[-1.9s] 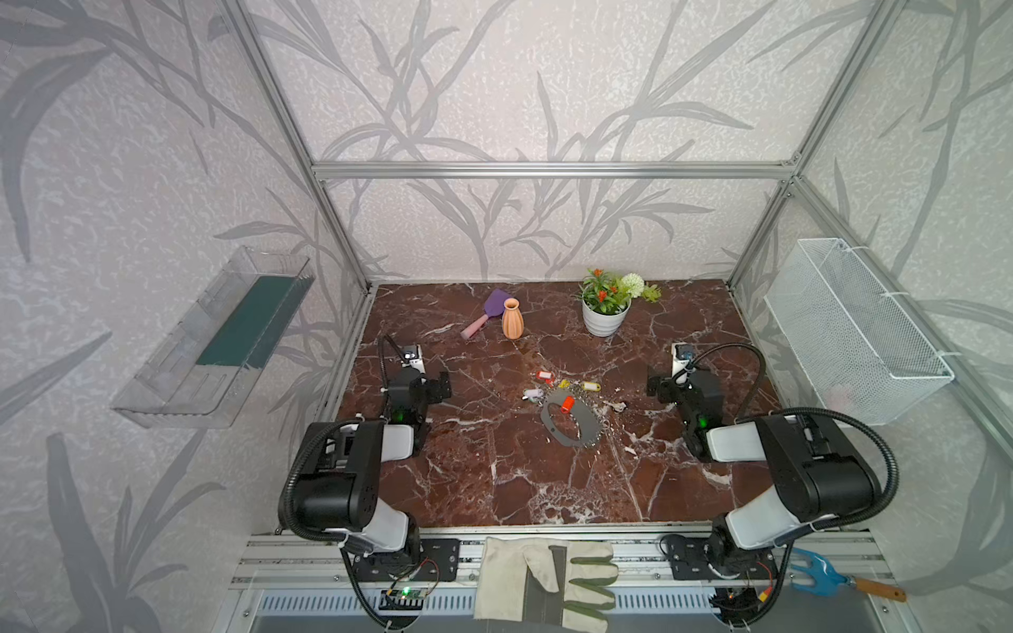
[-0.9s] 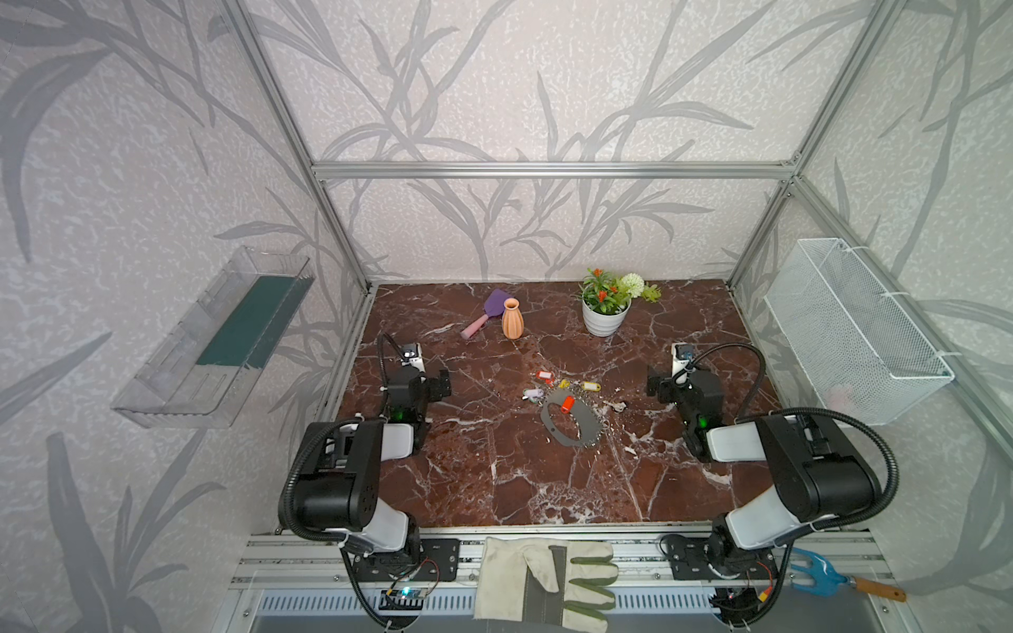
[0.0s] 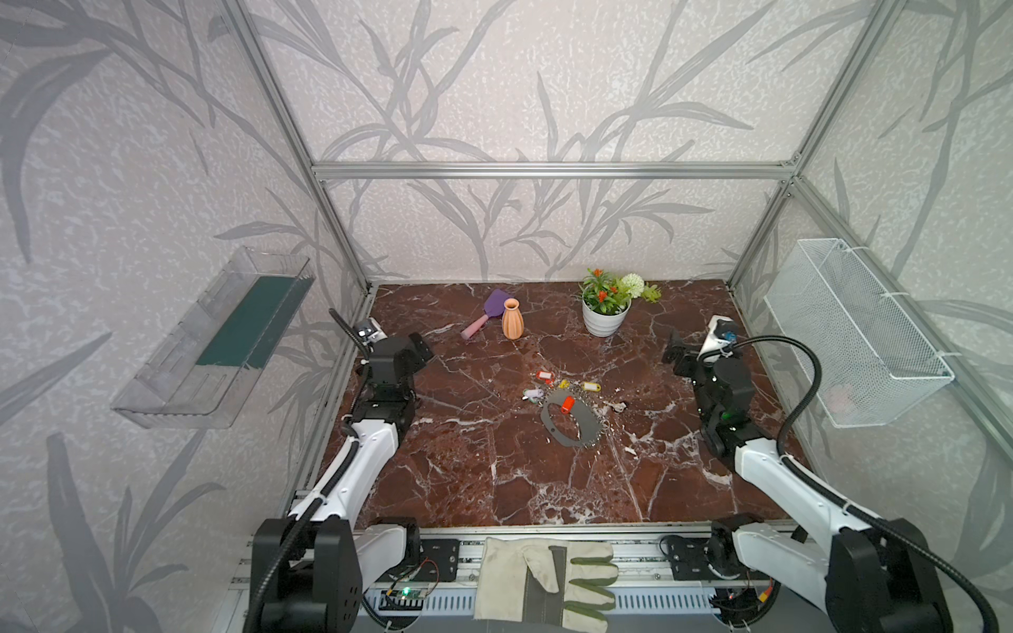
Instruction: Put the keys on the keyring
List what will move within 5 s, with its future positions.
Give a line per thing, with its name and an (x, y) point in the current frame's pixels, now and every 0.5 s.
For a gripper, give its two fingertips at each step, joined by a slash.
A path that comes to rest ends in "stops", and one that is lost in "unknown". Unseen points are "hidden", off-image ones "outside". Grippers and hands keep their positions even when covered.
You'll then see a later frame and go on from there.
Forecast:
left gripper: (416, 334)/(431, 353) (444, 349)/(460, 367) (468, 366)/(478, 386) (491, 384)/(494, 406) (513, 400)/(510, 424) (514, 402)/(511, 425) (515, 404)/(512, 426) (525, 404)/(522, 425) (518, 391)/(515, 415) (499, 393)/(499, 418) (490, 393)/(491, 419)
right gripper: (671, 337)/(663, 358) (660, 361)/(652, 380) (633, 372)/(629, 388) (605, 382)/(604, 395) (578, 391)/(581, 401) (574, 396)/(578, 405) (572, 401)/(576, 409) (575, 408)/(576, 414) (575, 399)/(580, 407) (577, 406)/(583, 418) (578, 411)/(584, 423)

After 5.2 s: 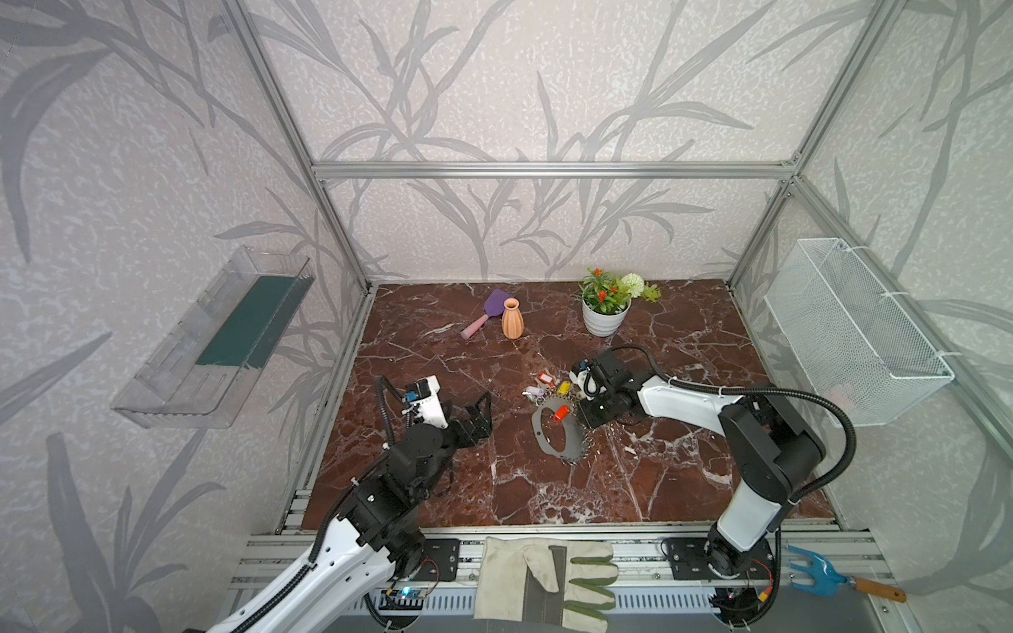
grey metal keyring plate with tagged keys: (559, 423) (558, 419) (557, 416) (557, 416) (557, 416) (558, 416) (558, 417) (557, 419) (550, 421) (552, 412) (556, 401)
left gripper: (489, 392)/(491, 418) (490, 393)/(491, 418) (491, 394)/(492, 419) (491, 394)/(492, 419) (491, 394)/(492, 419) (491, 394)/(492, 419) (490, 394)/(491, 419) (488, 393)/(489, 418) (479, 373)/(480, 402) (504, 365)/(500, 389) (525, 360)/(515, 379)
right gripper: (578, 411)/(584, 424) (575, 407)/(583, 420) (573, 402)/(581, 416) (571, 402)/(579, 416) (571, 402)/(579, 416) (572, 402)/(579, 416) (573, 402)/(579, 416) (573, 402)/(579, 416) (567, 400)/(573, 410) (565, 392)/(571, 400) (564, 382)/(570, 389)

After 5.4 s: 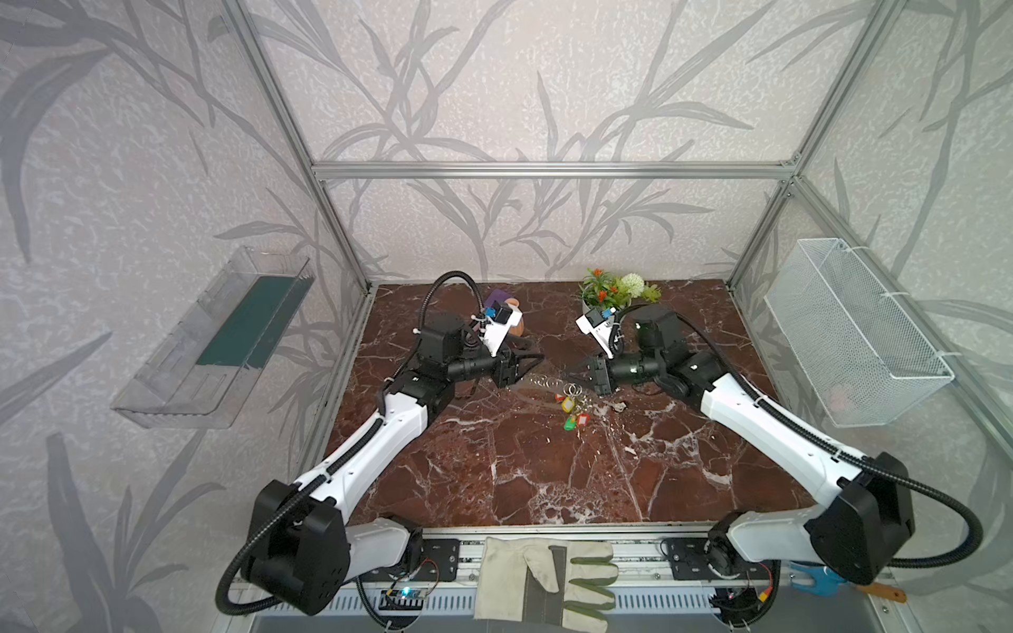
grey metal keyring plate with tagged keys: (560, 392) (556, 392) (558, 397) (562, 400) (563, 399) (563, 400) (563, 416) (578, 456) (578, 456) (578, 456) (567, 445)
left gripper: (543, 356)/(529, 370) (540, 360)/(546, 373) (540, 355)/(547, 369) (546, 356)/(550, 369) (555, 367)/(557, 379) (554, 366)/(558, 378) (550, 366)/(556, 377) (550, 378)/(557, 390) (567, 426)/(568, 435) (568, 451)/(559, 467) (558, 437)/(549, 450)
right gripper: (564, 373)/(570, 380) (562, 373)/(567, 378) (562, 369)/(567, 375) (561, 367)/(566, 373) (560, 366)/(565, 373) (560, 366)/(565, 373) (563, 363)/(569, 371) (579, 374)/(586, 386) (606, 440)/(611, 451) (602, 443)/(608, 454) (603, 455)/(609, 466)

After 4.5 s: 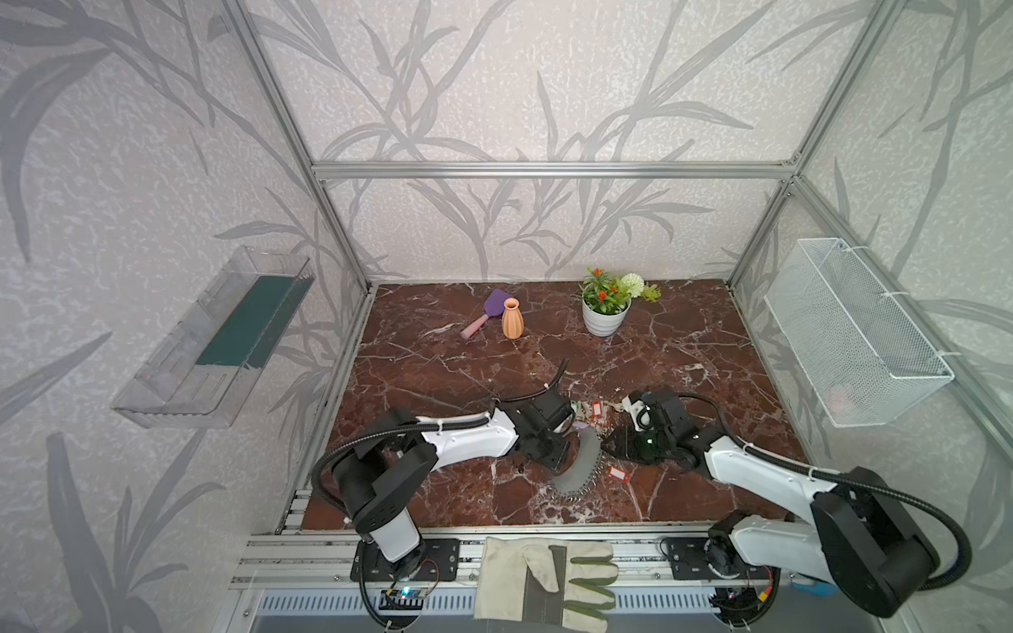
grey metal keyring plate with tagged keys: (578, 456) (567, 445) (554, 438) stops
left gripper: (568, 451)/(559, 467) (558, 437)/(549, 450) (544, 426)/(536, 438) stops
right gripper: (602, 443)/(608, 454) (603, 455)/(609, 466) (594, 463)/(601, 474) (580, 462)/(588, 473) (584, 447)/(590, 456) (586, 433)/(592, 443) (590, 428)/(595, 439) (583, 439)/(589, 449) (576, 445)/(582, 455) (567, 440)/(573, 449) (568, 440)/(574, 449)

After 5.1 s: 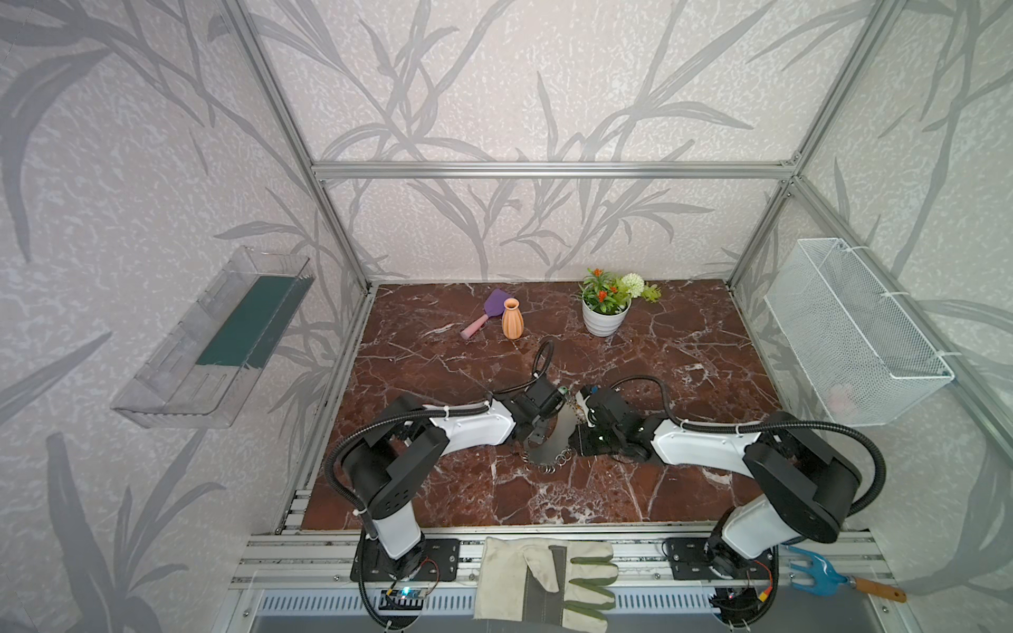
grey metal keyring plate with tagged keys: (554, 435) (554, 437) (555, 437) (564, 425) (584, 401) (593, 394) (595, 402) stops
left gripper: (546, 427)/(537, 442) (546, 430)/(537, 443) (545, 431)/(536, 444) (539, 421)/(530, 438) (543, 404)/(531, 427) (581, 417)/(568, 436) (603, 421)/(597, 438) (602, 413)/(599, 427) (594, 406)/(594, 420) (579, 390)/(580, 406) (569, 393)/(566, 409)
right gripper: (568, 440)/(575, 449) (572, 440)/(577, 450) (575, 436)/(580, 447) (579, 416)/(585, 425) (592, 387)/(600, 396) (602, 387)/(610, 396) stops

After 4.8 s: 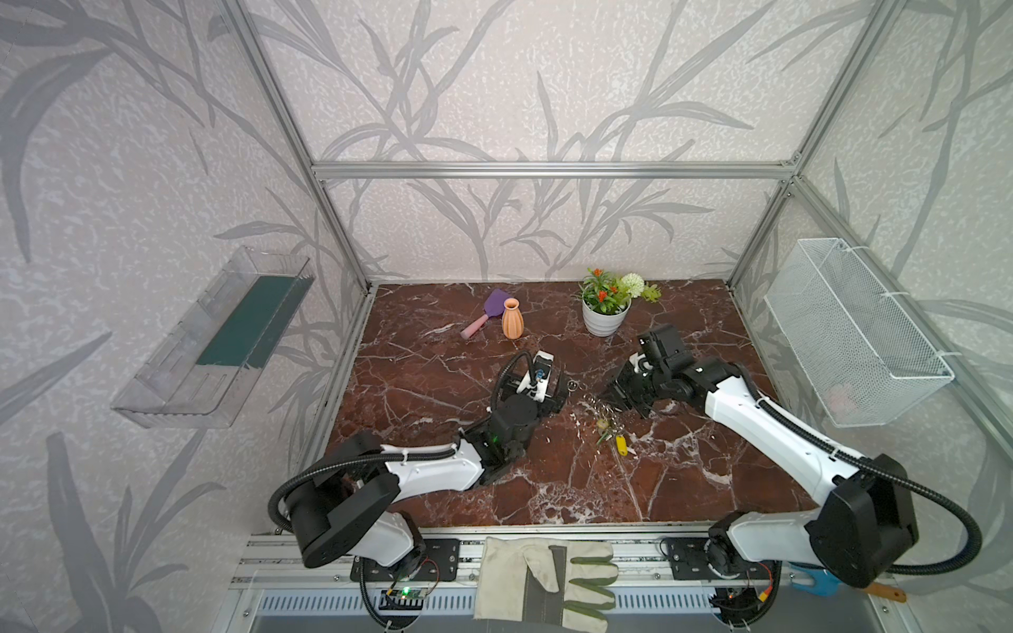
left gripper: (565, 375)/(565, 392) (576, 419)/(567, 434) (600, 427)/(594, 438) (605, 422)/(598, 433) (605, 418)/(597, 430) (606, 421)/(600, 432) (614, 431)/(606, 443) (616, 424)/(608, 437) (610, 419)/(603, 432) (603, 419)/(597, 432) (602, 419)/(595, 432)

